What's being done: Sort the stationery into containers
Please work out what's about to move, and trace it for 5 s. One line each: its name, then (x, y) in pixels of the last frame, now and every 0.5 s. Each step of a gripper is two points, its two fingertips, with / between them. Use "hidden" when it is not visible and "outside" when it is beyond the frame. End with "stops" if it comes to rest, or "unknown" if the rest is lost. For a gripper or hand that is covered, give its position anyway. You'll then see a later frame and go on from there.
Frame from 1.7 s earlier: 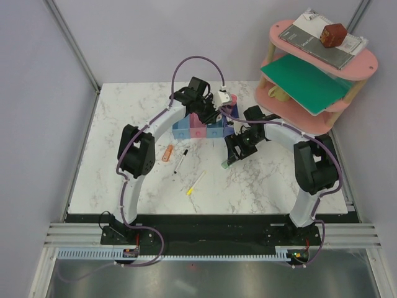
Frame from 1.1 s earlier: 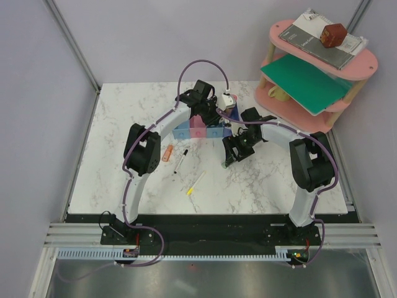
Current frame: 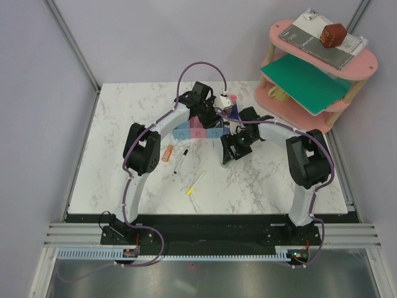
orange highlighter: (167, 153) (167, 153) (167, 153) (167, 153) (168, 152) (168, 152) (170, 149) (174, 141) (184, 118) (193, 113) (197, 119)
green highlighter: (227, 161) (226, 160) (226, 160) (226, 160) (227, 161) (229, 162) (229, 163) (229, 166) (221, 147) (213, 125) (206, 111)
robot's left gripper: (211, 116)/(215, 127) (210, 100)/(216, 113) (167, 131)/(175, 141) (165, 145)/(173, 154) (162, 150)/(170, 158) (166, 150)/(169, 153) (166, 151)/(170, 154) (172, 141)/(175, 143) (182, 115)/(186, 117) (194, 107)/(197, 109) (194, 111)/(201, 113)
robot's right gripper: (224, 163)/(235, 159) (220, 157)/(232, 153) (218, 156)/(231, 150) (223, 159)/(237, 152) (223, 161)/(235, 153) (224, 160)/(232, 155) (227, 158)/(228, 157) (227, 162)/(227, 161) (214, 141)/(215, 140) (213, 111)/(213, 110) (204, 104)/(205, 104)

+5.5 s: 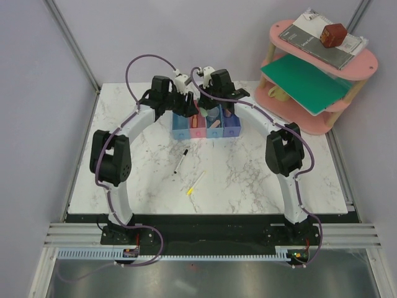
green highlighter: (202, 110) (200, 114) (200, 118) stops
black-capped white marker: (181, 161) (181, 161) (181, 161) (180, 161) (178, 158) (174, 160) (169, 128) (178, 115) (180, 119) stops
robot's left gripper: (190, 108)/(198, 112) (181, 124)/(189, 129) (171, 150)/(179, 156) (176, 156)/(183, 163) (177, 157)/(178, 158) (175, 161)/(175, 161) (170, 128)/(170, 128) (179, 115)/(179, 115) (181, 119)/(181, 119) (183, 120)/(183, 120) (180, 122)/(188, 123)
robot's right gripper: (201, 104)/(201, 104) (196, 108)/(200, 106) (195, 111)/(202, 108) (210, 124)/(216, 118) (222, 157)/(226, 145) (218, 186)/(215, 168) (209, 194)/(200, 179) (203, 193)/(194, 179) (200, 189)/(191, 177) (198, 187)/(195, 184) (197, 187)/(196, 185)

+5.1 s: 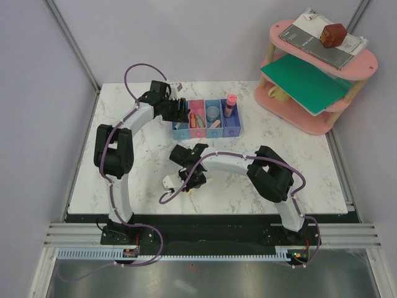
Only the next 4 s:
yellow-capped white marker: (200, 184) (199, 176) (195, 136) (190, 110) (182, 115) (179, 121) stops
robot's left gripper: (179, 121)/(189, 122) (179, 114)/(189, 115) (147, 107)/(164, 111) (131, 129)/(151, 138) (134, 128)/(153, 140) (138, 130)/(157, 142) (132, 129)/(152, 139) (129, 127)/(151, 136) unknown
robot's right gripper: (198, 187)/(197, 185) (197, 176)/(197, 175) (195, 135)/(196, 134) (188, 97)/(189, 97) (180, 112)/(181, 111) (179, 116)/(186, 113) (203, 115)/(216, 103) (253, 133)/(271, 117) unknown

